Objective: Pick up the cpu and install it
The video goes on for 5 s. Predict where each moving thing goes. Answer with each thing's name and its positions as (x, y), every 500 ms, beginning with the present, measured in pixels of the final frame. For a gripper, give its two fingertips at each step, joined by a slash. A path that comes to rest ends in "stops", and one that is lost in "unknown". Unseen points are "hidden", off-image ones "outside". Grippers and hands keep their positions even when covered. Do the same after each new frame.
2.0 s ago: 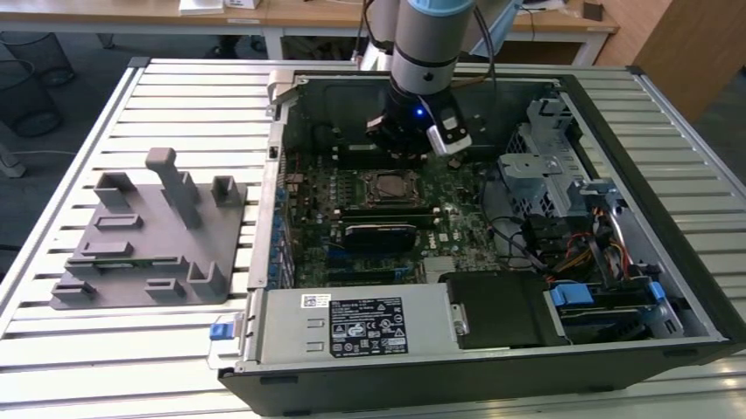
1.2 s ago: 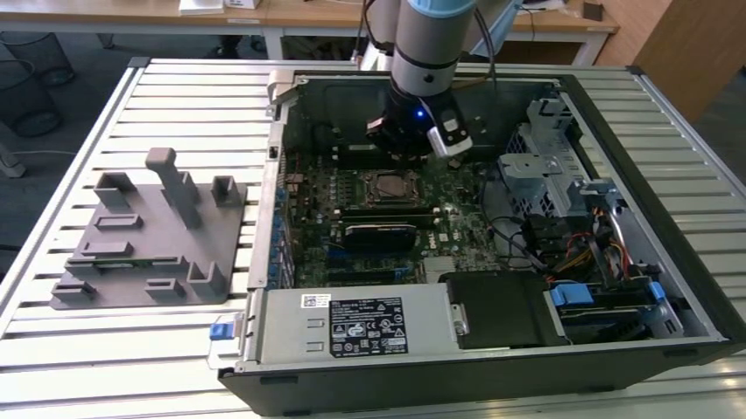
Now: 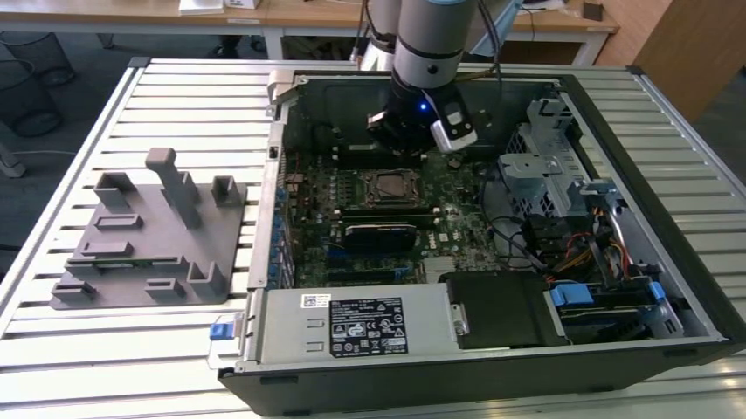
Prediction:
gripper: (401, 170)/(400, 170) (402, 163)/(402, 163) (403, 170)/(403, 170) (404, 178)/(404, 178) (406, 185)/(405, 185) (407, 193)/(406, 193) (403, 194)/(403, 194) (399, 199)/(399, 199) (390, 202)/(390, 202) (384, 205)/(384, 205) (383, 208)/(383, 208)

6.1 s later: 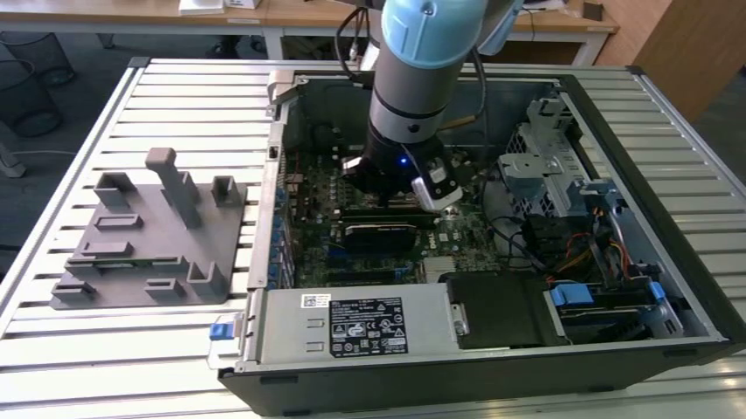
gripper: (381, 208)/(380, 208) (377, 208)/(376, 208) (374, 210)/(373, 210) (372, 211)/(371, 211) (372, 211)/(371, 211) (371, 211)/(371, 211) (369, 209)/(369, 209) (368, 211)/(368, 211) stops

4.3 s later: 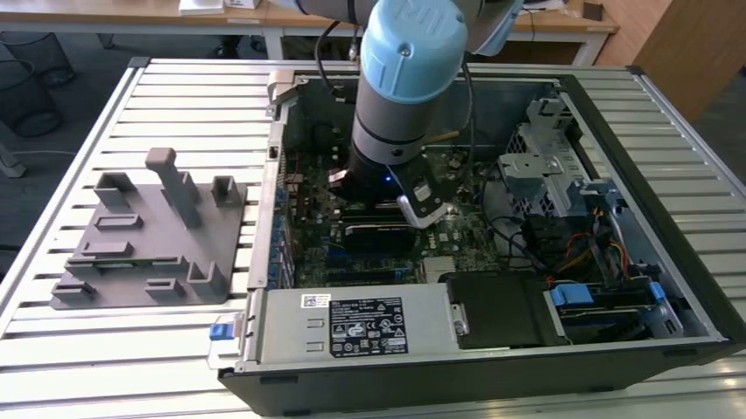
gripper: (368, 213)/(367, 213) (366, 214)/(366, 214) (365, 214)/(365, 214) (365, 213)/(365, 213) (364, 212)/(364, 212) (364, 211)/(363, 211) (363, 211)/(362, 211) (362, 210)/(361, 210) (361, 208)/(361, 208) (362, 203)/(361, 203) (362, 199)/(361, 199)

